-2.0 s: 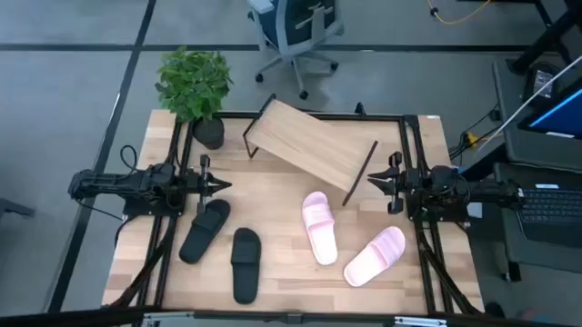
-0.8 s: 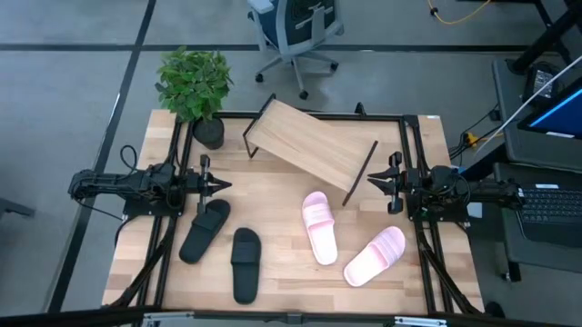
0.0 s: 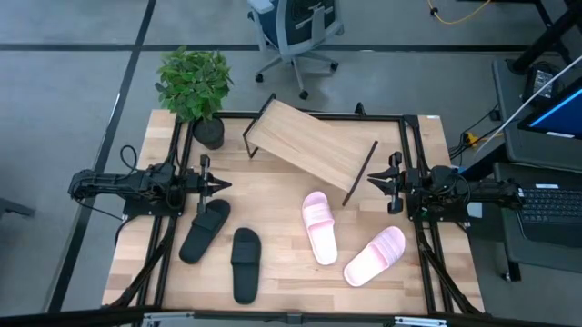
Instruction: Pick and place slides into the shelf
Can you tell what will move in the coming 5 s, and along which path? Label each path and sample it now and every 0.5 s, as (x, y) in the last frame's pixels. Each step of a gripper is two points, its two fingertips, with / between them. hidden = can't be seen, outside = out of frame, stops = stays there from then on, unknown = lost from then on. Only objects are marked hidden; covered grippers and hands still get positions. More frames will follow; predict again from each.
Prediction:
robot's left gripper: (232, 185)/(232, 185) (232, 185)/(232, 185) (232, 185)/(232, 185) (232, 185)/(232, 185) (232, 185)/(232, 185) (232, 185)/(232, 185) (230, 181)/(230, 181) (227, 172)/(227, 172) (232, 182)/(232, 182) stops
robot's right gripper: (367, 178)/(367, 175) (367, 178)/(367, 175) (367, 178)/(367, 175) (367, 178)/(367, 175) (367, 178)/(367, 175) (366, 179)/(367, 176) (362, 184)/(362, 181) (361, 185)/(361, 182) (372, 189)/(371, 185) (369, 198)/(368, 197) (366, 232)/(366, 232)

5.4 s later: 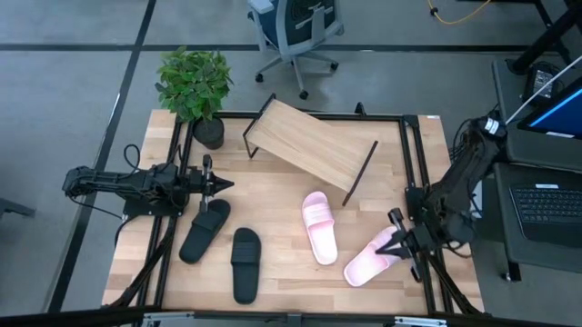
robot's right gripper: (376, 254)/(376, 254) (382, 289)/(382, 289) (376, 312)/(376, 312) (356, 325)/(356, 325) (342, 284)/(342, 284) (363, 266)/(363, 266) (376, 266)/(377, 266) (380, 263)/(381, 262) (376, 262)/(385, 258) (375, 261)/(381, 258) (383, 257)/(389, 255)

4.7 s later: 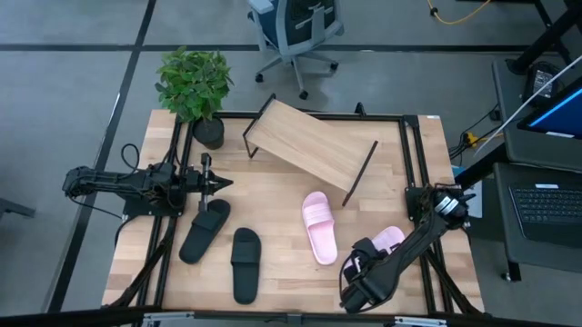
pink slide sandal: (376, 256) (376, 254) (376, 254) (376, 253) (376, 253) (374, 255) (367, 259) (356, 259) (341, 252) (327, 245) (317, 217)
robot's right gripper: (374, 261)/(380, 258) (386, 254)/(392, 251) (384, 255)/(391, 252) (383, 251)/(387, 249) (384, 251)/(386, 250) (385, 250)/(385, 250) (382, 254)/(382, 254) (365, 255)/(365, 255) (355, 250)/(355, 250) (334, 237)/(335, 237) (322, 207)/(322, 207)

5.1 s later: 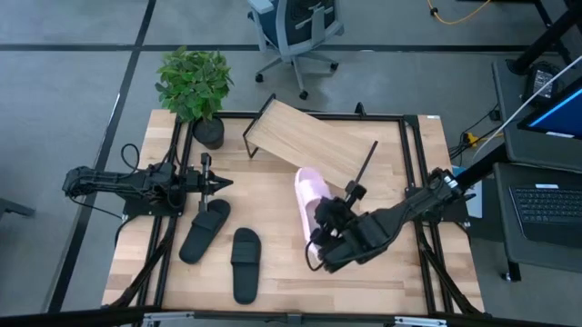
pink slide sandal: (315, 207) (318, 174) (324, 145) (329, 144) (344, 144) (357, 141) (354, 144) (350, 153) (351, 155) (351, 158) (351, 161)
robot's right gripper: (323, 198)/(323, 198) (327, 166)/(327, 165) (331, 137)/(331, 136) (335, 135)/(335, 135) (355, 130)/(355, 130) (372, 129)/(372, 129) (365, 137)/(365, 137) (361, 145)/(361, 145) (361, 146)/(361, 146) (361, 149)/(361, 148) (360, 153)/(361, 152)

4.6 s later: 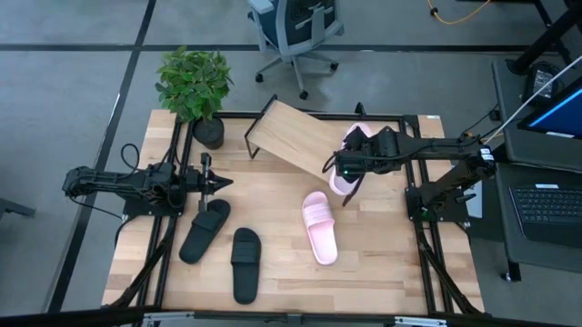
robot's left gripper: (233, 182)/(233, 182) (233, 182)/(233, 182) (233, 182)/(233, 182) (233, 182)/(233, 182) (233, 182)/(233, 182) (233, 182)/(233, 182) (233, 182)/(233, 182) (233, 182)/(233, 182) (233, 182)/(233, 182) (231, 196)/(231, 196) (228, 203)/(228, 203)
robot's right gripper: (361, 150)/(361, 149) (360, 153)/(361, 153) (359, 155)/(362, 153) (359, 155)/(362, 152) (342, 151)/(343, 151) (335, 140)/(335, 140) (341, 146)/(341, 146) (321, 137)/(322, 137) (308, 179)/(308, 179) (308, 235)/(308, 234) (323, 249)/(323, 248)

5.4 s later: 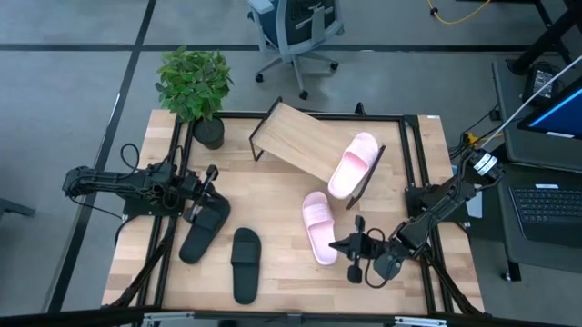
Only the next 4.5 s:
robot's right gripper: (329, 244)/(329, 244) (327, 234)/(327, 233) (321, 237)/(321, 237) (318, 234)/(318, 233) (310, 236)/(310, 236) (313, 227)/(313, 226) (314, 231)/(314, 226) (314, 232)/(313, 227) (317, 227)/(317, 223) (313, 223)/(313, 220)

